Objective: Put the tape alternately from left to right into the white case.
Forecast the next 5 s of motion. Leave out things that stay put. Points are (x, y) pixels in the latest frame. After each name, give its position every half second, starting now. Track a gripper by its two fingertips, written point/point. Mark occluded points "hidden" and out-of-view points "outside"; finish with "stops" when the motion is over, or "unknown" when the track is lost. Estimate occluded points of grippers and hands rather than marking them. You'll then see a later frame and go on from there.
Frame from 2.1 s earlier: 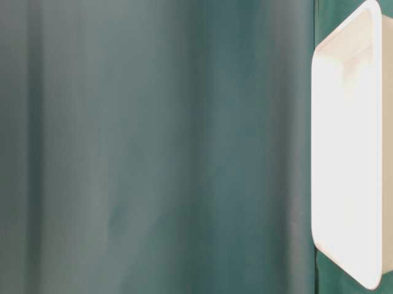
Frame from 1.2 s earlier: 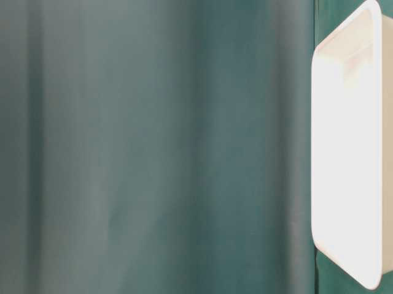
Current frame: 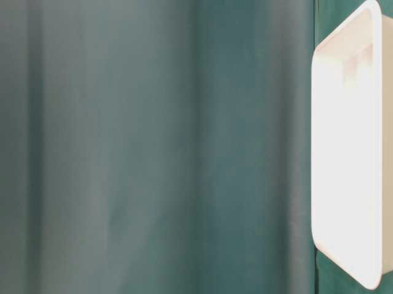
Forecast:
left gripper: outside (245, 9)/(248, 5) (288, 18)/(296, 9) (316, 28)/(334, 11) (344, 37)/(373, 13) (378, 54)/(391, 28) (392, 72)/(392, 52) (392, 89)/(392, 77) (392, 92)/(392, 86) (392, 97)/(392, 95) (378, 95)/(388, 89)

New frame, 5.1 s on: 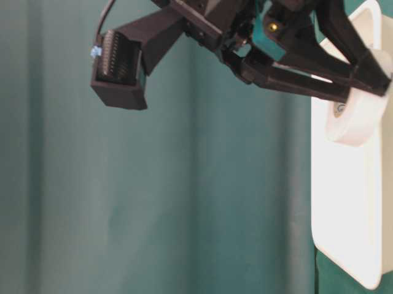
white tape roll: (359, 98) (342, 88) (338, 64) (340, 73) (348, 67) (367, 77) (371, 80) stops
left gripper: (375, 95)/(387, 88) (353, 90)/(363, 84) (348, 67)/(356, 64) (350, 77)/(358, 73) (357, 70)/(366, 66) (348, 69)/(370, 63) (347, 65)/(374, 54) (348, 59)/(379, 42) (349, 53)/(383, 30) (352, 54)/(386, 30) (354, 55)/(388, 32)

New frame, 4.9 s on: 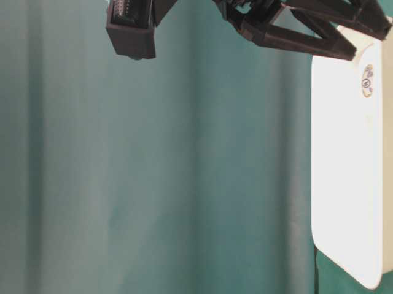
red tape roll: hidden hidden hidden hidden hidden hidden hidden (350, 279) (333, 222) (341, 176) (350, 159)
left gripper: (354, 55)/(388, 32) (355, 56)/(390, 32) (362, 58)/(392, 35) (366, 57)/(392, 35) (370, 57)/(392, 35) (370, 57)/(392, 35) (370, 57)/(392, 35) (369, 58)/(392, 36) (367, 62)/(392, 40) stops
right gripper: outside outside outside outside outside outside outside outside (319, 220)/(326, 223) (329, 173)/(336, 175) (335, 158)/(343, 158)

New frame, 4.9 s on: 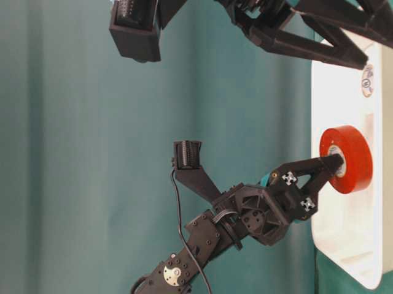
red tape roll: (346, 159) (365, 157) (367, 156) stops
left gripper: (365, 64)/(392, 42) (365, 65)/(392, 43) (365, 65)/(392, 44) (365, 65)/(392, 44) (365, 66)/(392, 46) (368, 65)/(392, 43) (371, 63)/(392, 39) (372, 63)/(392, 38) (392, 38)/(392, 6) outside outside
right gripper: (335, 157)/(342, 159) (334, 159)/(346, 157) (326, 163)/(341, 160) (311, 169)/(334, 167) (334, 183)/(369, 195) (371, 217)/(390, 242) (368, 244)/(392, 270) (368, 244)/(392, 270) (372, 247)/(392, 276) stops

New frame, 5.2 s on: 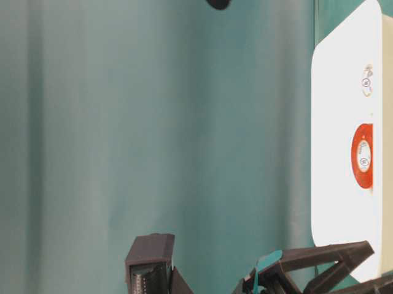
teal tape roll: hidden hidden hidden hidden hidden (339, 71) (331, 75) (317, 81) (321, 80) (332, 87) (345, 84)
left gripper: outside outside outside outside (392, 29)/(392, 21) (348, 61)/(354, 54) (315, 82)/(323, 78) (307, 84)/(313, 82) (312, 83)/(318, 82) (324, 89)/(330, 88) (324, 88)/(334, 89)

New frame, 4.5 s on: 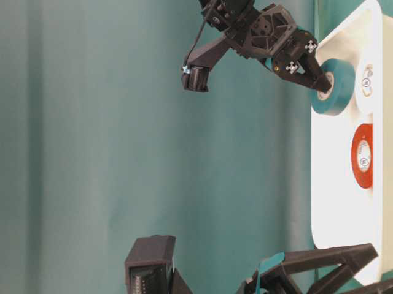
teal tape roll: (332, 87) (345, 84) (349, 83) stops
left gripper: (324, 89)/(330, 88) (324, 88)/(334, 89) (323, 89)/(334, 92) (320, 92)/(337, 92) (322, 94)/(347, 90) (343, 92)/(372, 80) (371, 80)/(392, 62) (389, 75)/(392, 50) (392, 74)/(392, 48) (392, 75)/(392, 51) (392, 78)/(392, 54)
right gripper: (375, 249)/(392, 278) (375, 249)/(392, 278) (375, 249)/(392, 278) (375, 249)/(392, 278) (375, 250)/(392, 278) (377, 251)/(392, 280) (377, 252)/(392, 282) (377, 252)/(392, 282) (377, 250)/(392, 280) (382, 246)/(392, 275) (392, 239)/(392, 269)

